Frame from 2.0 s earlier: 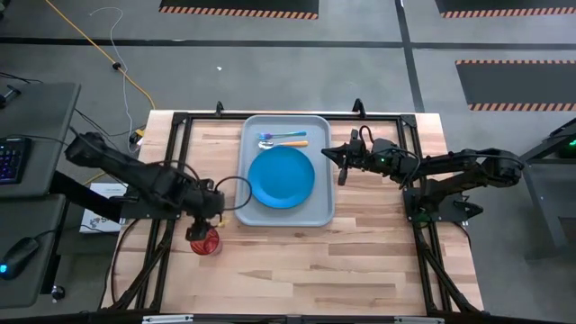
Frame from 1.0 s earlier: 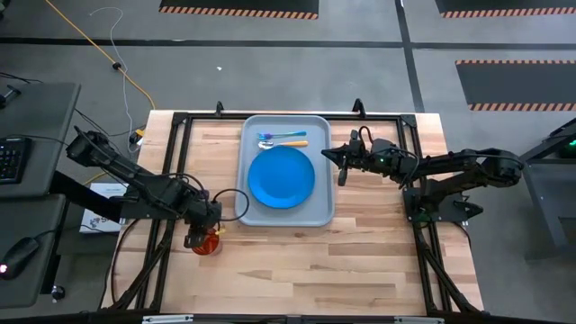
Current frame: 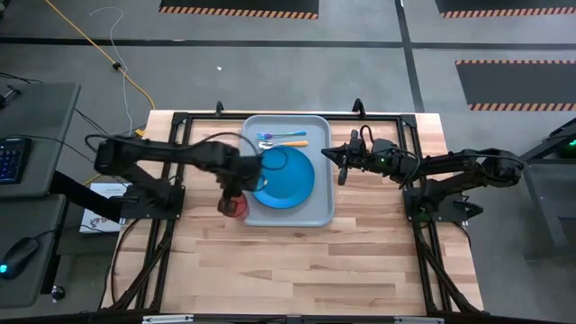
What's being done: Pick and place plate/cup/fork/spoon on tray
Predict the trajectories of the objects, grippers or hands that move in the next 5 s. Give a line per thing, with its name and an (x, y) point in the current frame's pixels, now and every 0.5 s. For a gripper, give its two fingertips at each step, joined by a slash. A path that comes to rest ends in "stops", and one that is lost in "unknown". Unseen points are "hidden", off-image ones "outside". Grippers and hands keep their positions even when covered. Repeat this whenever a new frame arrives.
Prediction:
red patterned cup: (235, 206) (239, 198) (247, 197) (252, 192) stops
robot's left gripper: (237, 194)/(237, 194) (243, 185)/(243, 185) (250, 184)/(250, 185) (255, 179)/(255, 179) (254, 187)/(253, 188) (256, 182)/(254, 187) (255, 169)/(252, 181) (255, 152)/(254, 163) (243, 154)/(244, 161) (225, 171)/(225, 171) (219, 177)/(219, 177)

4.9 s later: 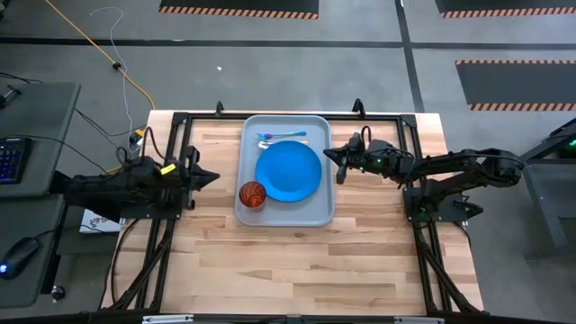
robot's left gripper: (220, 176)/(220, 176) (226, 186)/(226, 186) (226, 184)/(226, 184) (228, 188)/(228, 188) stops
robot's right gripper: (323, 151)/(323, 151) (323, 152)/(323, 152) (323, 152)/(323, 152) (327, 151)/(327, 151) (348, 155)/(348, 155) (367, 170)/(367, 170) (367, 178)/(367, 178) (362, 185)/(362, 185) stops

